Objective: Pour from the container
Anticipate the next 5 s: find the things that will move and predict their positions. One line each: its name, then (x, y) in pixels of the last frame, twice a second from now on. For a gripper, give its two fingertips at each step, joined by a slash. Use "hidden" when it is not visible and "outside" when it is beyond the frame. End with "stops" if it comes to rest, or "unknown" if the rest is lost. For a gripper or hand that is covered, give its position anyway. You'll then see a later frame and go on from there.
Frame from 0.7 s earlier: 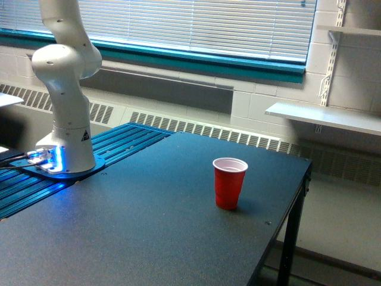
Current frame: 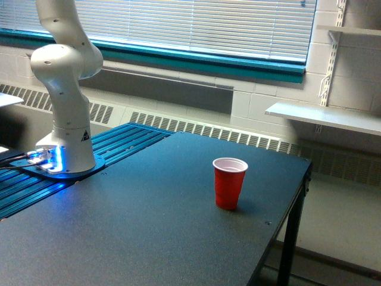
clear plastic container: hidden hidden (268, 4) (252, 30) (236, 56) (227, 75) (218, 93) (210, 109) (207, 116) (205, 122) (203, 125)
brown nuts: hidden hidden (261, 14) (243, 41) (227, 67) (218, 85) (209, 102) (202, 117) (200, 123) (200, 128) (199, 132)
robot gripper: outside outside (263, 9)/(270, 5) (244, 36)/(252, 32) (229, 63)/(237, 57) (219, 80)/(228, 75) (209, 98)/(218, 92) (201, 113)/(210, 107) (198, 120)/(207, 114) (196, 124)/(205, 119) (194, 127)/(203, 122)

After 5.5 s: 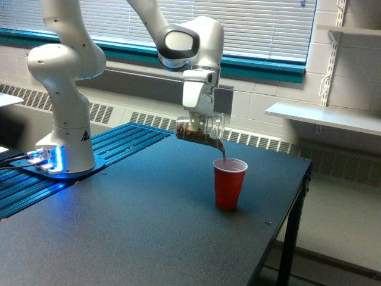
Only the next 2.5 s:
clear plastic container: (201, 129) (203, 131) (205, 132) (206, 132) stops
brown nuts: (198, 136) (202, 139) (205, 140) (208, 142) (216, 151) (227, 179)
robot gripper: (193, 130)/(202, 125) (196, 132)/(204, 126) (197, 132)/(206, 127) (199, 131)/(207, 126) (200, 130)/(209, 125) (203, 129)/(211, 124)

